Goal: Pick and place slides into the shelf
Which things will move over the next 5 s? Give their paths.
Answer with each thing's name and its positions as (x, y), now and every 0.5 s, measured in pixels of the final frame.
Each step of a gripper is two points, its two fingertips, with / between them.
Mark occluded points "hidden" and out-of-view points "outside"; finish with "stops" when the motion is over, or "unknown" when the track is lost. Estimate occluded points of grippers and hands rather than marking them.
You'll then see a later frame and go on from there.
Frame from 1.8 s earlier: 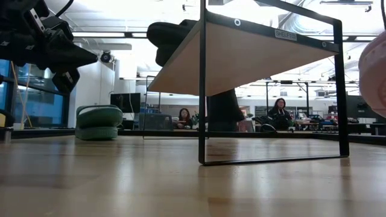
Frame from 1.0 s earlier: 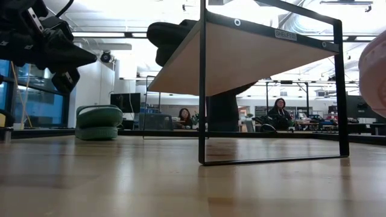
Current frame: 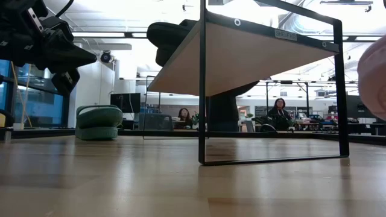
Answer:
pink slide sandal: (379, 78) (382, 49) (383, 20) (381, 6) hidden hidden hidden hidden (354, 4) (323, 5) (287, 6)

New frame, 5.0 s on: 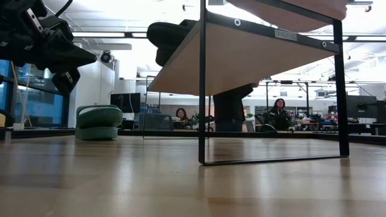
pink slide sandal: (287, 6) (268, 10) (249, 13) (247, 15) (235, 12) (229, 11) (227, 11) stops
robot's left gripper: (95, 60)/(95, 60) (94, 60)/(94, 60) (94, 60)/(94, 60) (94, 60)/(94, 59) (94, 60)/(94, 59) (94, 59)/(94, 59) (94, 60)/(94, 59) (94, 59)/(94, 59) (94, 59)/(94, 59) (101, 35)/(101, 35) (93, 6)/(93, 5)
robot's right gripper: outside outside outside outside outside outside outside outside outside outside (274, 3)/(276, 8)

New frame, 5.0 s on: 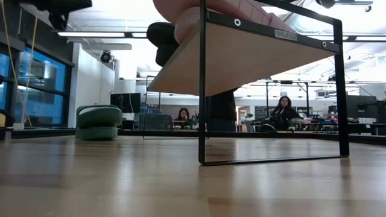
robot's left gripper: (93, 6)/(93, 5) outside outside outside (127, 18)/(127, 18) (112, 47)/(112, 47) (94, 59)/(94, 59) (90, 73)/(90, 73) (99, 70)/(99, 70) (101, 74)/(101, 74) (103, 85)/(103, 85)
robot's right gripper: (274, 3)/(276, 8) (278, 11)/(281, 15) (280, 19)/(282, 22) (285, 14)/(287, 18) stops

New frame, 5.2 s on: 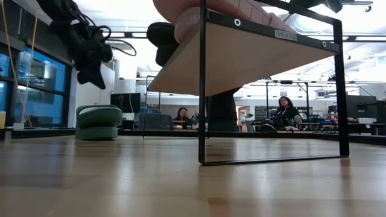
robot's left gripper: (104, 87)/(104, 87) (104, 95)/(104, 95) (104, 98)/(104, 96) (100, 103)/(101, 99) (99, 107)/(100, 102) (101, 107)/(101, 103) (100, 107)/(101, 102) (98, 107)/(98, 103) (96, 106)/(97, 105) (97, 104)/(97, 104) (99, 101)/(99, 101)

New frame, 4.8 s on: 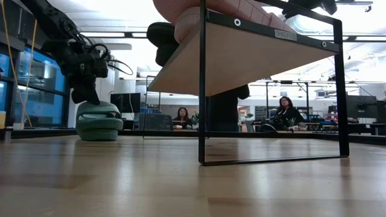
green slide sandal: (99, 121) (101, 109) (101, 94) (101, 76) (100, 57) (99, 39) (114, 34) (130, 29) (139, 24) (148, 25) (152, 29)
robot's left gripper: (98, 104)/(98, 103) (102, 90)/(102, 90) (102, 76)/(102, 76) (97, 58)/(97, 58) (97, 37)/(97, 37) (98, 20)/(98, 20) (105, 10)/(105, 10) (121, 8)/(121, 8) (142, 0)/(142, 0) outside (160, 4)/(160, 4)
robot's right gripper: (282, 17)/(285, 20) (282, 17)/(284, 20) (282, 17)/(284, 20) (282, 17)/(284, 20) (282, 17)/(284, 20) (282, 17)/(285, 20) (282, 17)/(284, 20) (283, 17)/(284, 20) (283, 17)/(284, 20) (284, 15)/(285, 18) (288, 12)/(290, 15)

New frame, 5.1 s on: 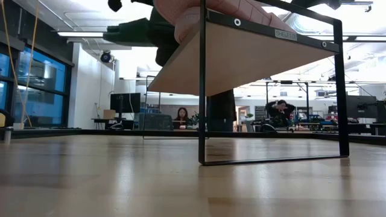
green slide sandal: (153, 30) (156, 37) (162, 43) (164, 48) (166, 52) (169, 58) (172, 64) (173, 67) (172, 69) (172, 71) (170, 72)
robot's left gripper: (161, 6)/(161, 6) (170, 15)/(170, 15) (179, 19)/(179, 19) (183, 22)/(184, 22) (188, 26)/(189, 26) (192, 33)/(192, 33) (195, 35)/(195, 35) (197, 39)/(197, 39) (200, 45)/(200, 45) (197, 48)/(201, 46) (197, 46)/(200, 44)

